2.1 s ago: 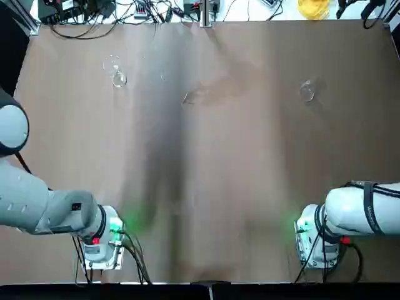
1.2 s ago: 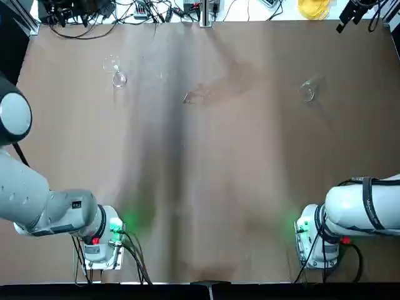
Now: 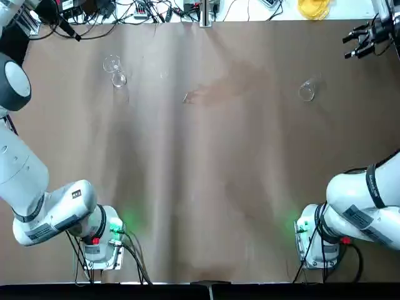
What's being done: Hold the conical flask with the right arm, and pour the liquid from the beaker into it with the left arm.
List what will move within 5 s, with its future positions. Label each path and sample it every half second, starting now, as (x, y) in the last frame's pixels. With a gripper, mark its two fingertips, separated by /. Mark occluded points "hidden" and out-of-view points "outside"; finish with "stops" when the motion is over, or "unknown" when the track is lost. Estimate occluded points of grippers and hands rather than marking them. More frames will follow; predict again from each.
clear conical flask: (310, 89) (310, 89) (310, 89) (310, 89) (310, 89) (310, 89) (310, 89) (308, 89) (298, 84) (282, 77) (264, 72)
left gripper: (84, 29)/(79, 40) (88, 37)/(89, 52) (99, 51)/(101, 67) (103, 55)/(105, 72) (105, 60)/(108, 76) (99, 65)/(102, 81) (106, 72)/(109, 89) (112, 66)/(115, 83) (117, 61)/(120, 78) (119, 60)/(122, 77) (120, 62)/(123, 78)
right gripper: (343, 41)/(345, 56) (329, 55)/(332, 73) (321, 64)/(324, 82) (318, 68)/(320, 84) (315, 71)/(317, 87) (313, 72)/(316, 87) (312, 74)/(314, 84) (309, 74)/(311, 83) (299, 68)/(301, 77) (283, 60)/(284, 68) (264, 53)/(265, 61)

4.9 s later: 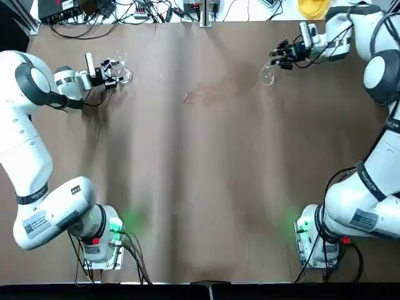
clear glass beaker: (122, 68) (122, 69) (124, 68) (125, 67) (126, 67) (126, 66) (131, 55) (136, 42) (150, 40) (165, 39) (175, 41)
clear conical flask: (269, 73) (248, 70) (228, 71) (213, 73) (205, 75) (205, 76) (205, 76) (205, 76) (205, 76) (204, 77) (206, 82)
left gripper: (119, 62)/(123, 78) (120, 62)/(125, 78) (123, 61)/(127, 76) (124, 60)/(128, 76) (126, 59)/(130, 76) (126, 58)/(130, 75) (132, 47)/(135, 65) (139, 33)/(141, 53) (153, 33)/(152, 53) (167, 33)/(164, 54) (176, 37)/(173, 57)
right gripper: (270, 54)/(271, 62) (247, 50)/(247, 59) (226, 52)/(224, 61) (211, 53)/(209, 61) (202, 55)/(199, 63) (202, 56)/(199, 64) (202, 56)/(199, 64) (202, 56)/(199, 64) (202, 57)/(199, 65) (201, 58)/(198, 66) (202, 63)/(199, 70)

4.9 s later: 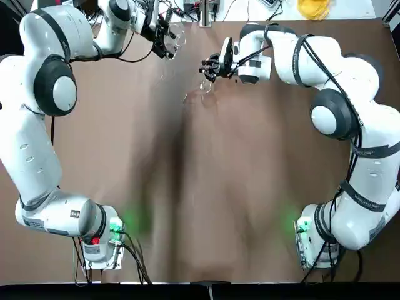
clear glass beaker: (174, 41) (179, 45) (182, 49) (183, 53) (184, 57) (184, 58) stops
left gripper: (176, 36)/(173, 57) (179, 40)/(177, 60) (181, 43)/(180, 63) (181, 47)/(180, 67) (183, 50)/(181, 70) stops

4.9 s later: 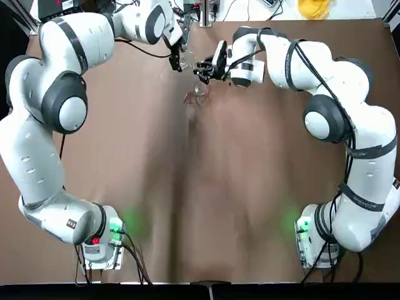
clear glass beaker: (184, 61) (184, 61) (184, 62) (184, 63) (184, 63) (184, 64) (184, 63) (182, 59) (175, 55) (163, 52) (152, 50)
clear conical flask: (201, 84) (201, 84) (201, 84) (201, 84) (201, 84) (201, 84) (201, 84) (201, 84) (202, 82) (207, 78) (211, 74)
left gripper: (183, 52)/(181, 71) (183, 53)/(180, 72) (184, 53)/(180, 73) (184, 53)/(180, 74) (185, 54)/(180, 74) (185, 54)/(181, 74) (185, 54)/(180, 74) (182, 52)/(179, 71) (176, 49)/(174, 67) (166, 46)/(163, 63) (156, 42)/(152, 59)
right gripper: (197, 64)/(194, 72) (198, 64)/(194, 72) (198, 64)/(194, 72) (198, 64)/(194, 72) (198, 64)/(194, 72) (198, 64)/(194, 72) (198, 64)/(194, 72) (198, 64)/(194, 72) (199, 63)/(196, 70) (204, 58)/(201, 65) (209, 54)/(205, 61)

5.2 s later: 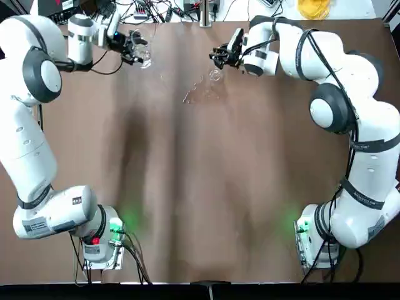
clear glass beaker: (143, 51) (132, 58) (132, 74) (132, 78) (132, 81) stops
clear conical flask: (216, 70) (225, 64) (239, 62) (258, 64) (278, 65) (304, 75) (310, 82) stops
left gripper: (148, 43)/(143, 61) (136, 51)/(134, 70) (136, 67)/(134, 86) (136, 70)/(134, 88) (136, 73)/(134, 91) (134, 73)/(132, 91) (131, 76)/(129, 93) (125, 70)/(121, 87) (113, 53)/(109, 70) (118, 34)/(114, 49) (122, 28)/(121, 38)
right gripper: (213, 50)/(209, 56) (223, 43)/(219, 49) (237, 43)/(233, 49) (259, 46)/(256, 53) (281, 48)/(279, 57) (308, 58)/(308, 67) (313, 66)/(314, 75) (317, 66)/(318, 78) (325, 61)/(326, 78) (333, 48)/(334, 61) (328, 37)/(328, 47)

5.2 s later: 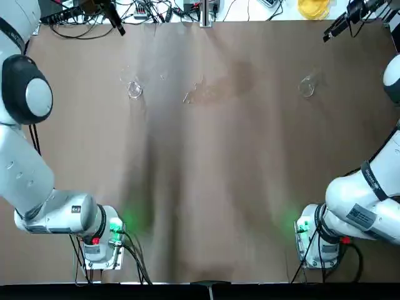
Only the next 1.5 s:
left gripper: (123, 27)/(123, 35) (122, 33)/(103, 31) (111, 27)/(88, 29) (109, 25)/(85, 26)
right gripper: (325, 32)/(324, 41) (327, 23)/(328, 28) (323, 13)/(335, 12) (324, 4)/(341, 5)

